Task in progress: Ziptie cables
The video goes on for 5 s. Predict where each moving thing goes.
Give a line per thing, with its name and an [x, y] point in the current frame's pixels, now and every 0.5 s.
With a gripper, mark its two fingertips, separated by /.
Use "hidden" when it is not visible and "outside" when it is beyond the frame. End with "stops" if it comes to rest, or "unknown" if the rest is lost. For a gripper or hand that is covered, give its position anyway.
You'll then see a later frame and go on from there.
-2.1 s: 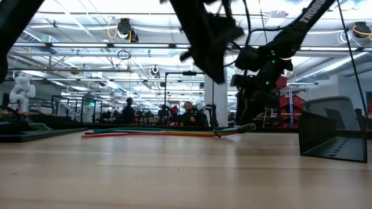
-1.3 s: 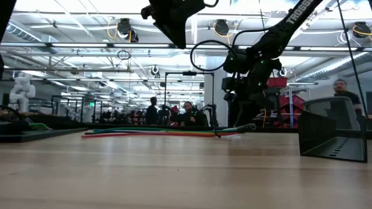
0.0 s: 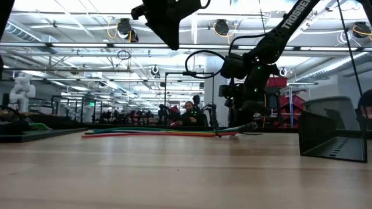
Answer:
black zip tie: [228, 131] [221, 118] [219, 117] [220, 117] [221, 117] [224, 116] stops
robot's left gripper: [174, 49]/[177, 49] [181, 92]/[183, 92] [205, 105]/[208, 102] [204, 107]/[210, 104] [212, 122]/[218, 121] [220, 113]/[225, 113] [203, 101]/[208, 103] [206, 88]/[212, 88] [209, 92]/[217, 91] [216, 101]/[224, 98] [227, 106]/[234, 102]
robot's right gripper: [233, 137]/[233, 137] [236, 118]/[236, 118] [235, 116]/[235, 116] [235, 115]/[235, 115] [235, 113]/[235, 113] [231, 111]/[231, 111] [230, 111]/[230, 111] [230, 111]/[230, 111] [228, 112]/[228, 112] [223, 110]/[223, 110] [221, 109]/[221, 109]

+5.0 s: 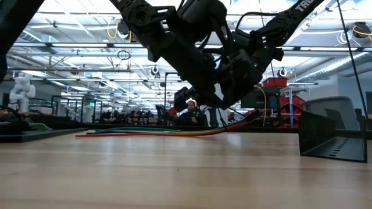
black zip tie: [226, 115] [223, 114] [221, 114] [220, 113] [219, 113] [219, 113] [218, 112] [219, 112] [219, 112] [219, 112] [223, 109]
robot's left gripper: [227, 106]/[234, 102] [213, 119]/[221, 116] [208, 103]/[216, 102] [205, 102]/[212, 102] [209, 106]/[216, 105] [211, 110]/[218, 109] [209, 113]/[216, 112] [208, 111]/[215, 110] [212, 116]/[216, 115] [216, 122]/[217, 121] [221, 108]/[221, 108]
robot's right gripper: [221, 109]/[221, 109] [220, 108]/[220, 108] [219, 108]/[219, 108] [219, 107]/[219, 107] [218, 106]/[218, 106] [217, 106]/[217, 106] [215, 105]/[215, 105] [215, 105]/[215, 105] [212, 103]/[212, 103] [212, 102]/[212, 102] [205, 96]/[205, 96]

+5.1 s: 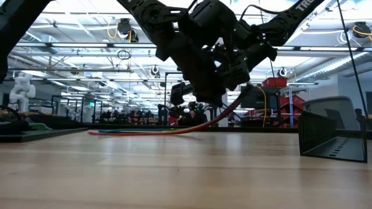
multicolored cable bundle: [180, 128] [180, 128] [182, 129] [184, 130] [186, 130] [186, 130] [182, 132] [177, 134] [172, 132] [194, 127] [200, 131]
black zip tie: [224, 108] [224, 106] [225, 108] [226, 111] [227, 112] [227, 112] [226, 118] [223, 123] [219, 120] [235, 93] [256, 119]
robot's left gripper: [223, 104]/[223, 104] [221, 105]/[221, 105] [220, 113]/[220, 113] [232, 123]/[232, 123] [229, 120]/[229, 120] [229, 122]/[229, 122] [253, 146]/[253, 146] [221, 139]/[221, 139] [218, 134]/[218, 134] [238, 90]/[238, 90] [249, 106]/[254, 105]
robot's right gripper: [204, 93]/[204, 93] [203, 87]/[203, 87] [201, 85]/[201, 85] [209, 95]/[209, 95] [207, 94]/[207, 94] [208, 94]/[208, 94] [226, 107]/[226, 107] [192, 62]/[192, 63] [190, 53]/[191, 55] [202, 41]/[205, 46] [212, 57]/[215, 62]

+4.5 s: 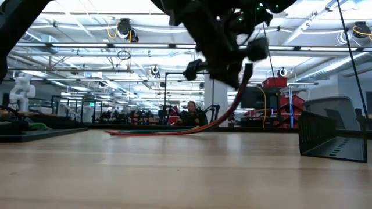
multicolored cable bundle: [195, 127] [200, 132] [202, 134] [202, 134] [202, 134] [202, 134] [202, 134] [201, 133] [194, 131] [192, 131] [184, 131]
black zip tie: [237, 91] [258, 121] [265, 131] [265, 131] [265, 131] [265, 131] [265, 131] [259, 128] [244, 116] [236, 115] [215, 118]
black mesh tray: [333, 138] [333, 138] [333, 138] [333, 138] [333, 138] [339, 138] stops
robot's left gripper: [240, 86]/[241, 86] [249, 108]/[254, 107] [185, 87]/[189, 88] [217, 99]/[219, 98] [210, 101]/[211, 100] [202, 105]/[203, 105] [205, 105]/[206, 105] [212, 99]/[213, 99] [216, 82]/[217, 80] [193, 100]/[195, 98] [208, 100]/[210, 98]
robot's right gripper: [202, 43]/[206, 47] [213, 58]/[216, 63] [247, 70]/[250, 74] [261, 90]/[270, 100] [272, 122]/[284, 128] [255, 129]/[269, 137] [255, 129]/[261, 133] [247, 124]/[248, 124] [233, 108]/[233, 108] [229, 110]/[229, 110] [214, 108]/[214, 108]

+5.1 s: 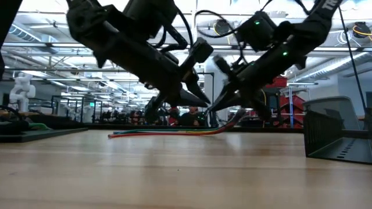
multicolored cable bundle: [183, 131] [171, 133] stops
robot's left gripper: [209, 104]/[211, 101] [197, 123]/[201, 120] [196, 129]/[209, 122] [191, 132]/[204, 126] [206, 124]/[217, 119] [208, 128]/[215, 125] [209, 124]/[215, 121] [209, 126]/[216, 122] [208, 130]/[215, 127] [214, 128]/[218, 126] [214, 129]/[216, 128]
robot's right gripper: [211, 110]/[211, 110] [194, 117]/[194, 117] [202, 113]/[202, 113] [199, 109]/[199, 109] [201, 111]/[201, 111] [198, 108]/[198, 108] [202, 112]/[202, 112] stops

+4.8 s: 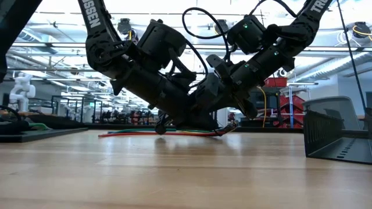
robot's left gripper: [213, 129]/[217, 127] [214, 129]/[216, 128] [215, 129]/[215, 129] [213, 129]/[218, 126] [207, 134]/[215, 129] [210, 132]/[214, 129] [211, 130]/[212, 129] [210, 129]/[216, 125] [207, 132]/[216, 127] stops

